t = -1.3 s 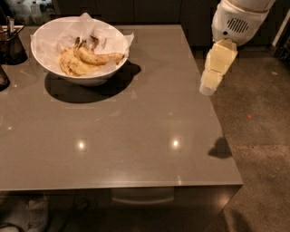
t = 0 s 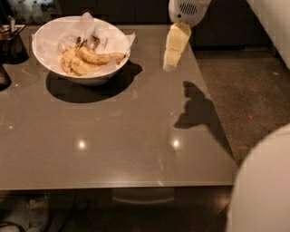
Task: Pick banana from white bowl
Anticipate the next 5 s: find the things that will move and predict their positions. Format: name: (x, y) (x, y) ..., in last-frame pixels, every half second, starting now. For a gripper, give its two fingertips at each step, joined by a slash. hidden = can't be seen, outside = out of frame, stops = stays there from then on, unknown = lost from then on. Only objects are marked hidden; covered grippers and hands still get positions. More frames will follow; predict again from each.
robot gripper: (169, 69)/(178, 25) (157, 62)/(165, 21) (145, 55)/(152, 17) (131, 49)/(137, 13) (123, 47)/(128, 13) (118, 48)/(122, 15) (112, 50)/(116, 21) (110, 47)/(113, 30) (108, 49)/(111, 36) (107, 54)/(110, 40) (104, 58)/(107, 44)

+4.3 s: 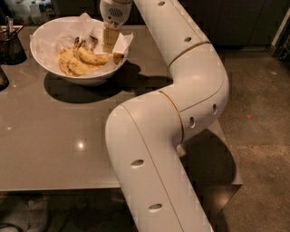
spotted yellow banana: (98, 58) (98, 58) (98, 58) (98, 58) (98, 58) (98, 57) (95, 55) (92, 38) (92, 33) (94, 35) (97, 39)
robot gripper: (107, 53)/(111, 39) (105, 57)/(108, 43) (104, 61)/(107, 47) (104, 63)/(107, 49) (105, 63)/(107, 52) (105, 63)/(107, 53) (104, 62)/(106, 53) (102, 47)/(105, 38) (103, 43)/(106, 34) (105, 46)/(108, 36) (107, 49)/(110, 39)

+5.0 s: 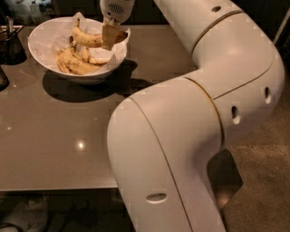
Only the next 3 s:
spotted yellow banana: (97, 39) (96, 41) (97, 43) (100, 51) (100, 58) (100, 70) (97, 90)
robot gripper: (107, 49)/(110, 39) (106, 52)/(109, 41) (107, 54)/(110, 43) (110, 63)/(113, 52) (110, 70)/(113, 58) (106, 84)/(110, 72) (100, 104)/(105, 91)

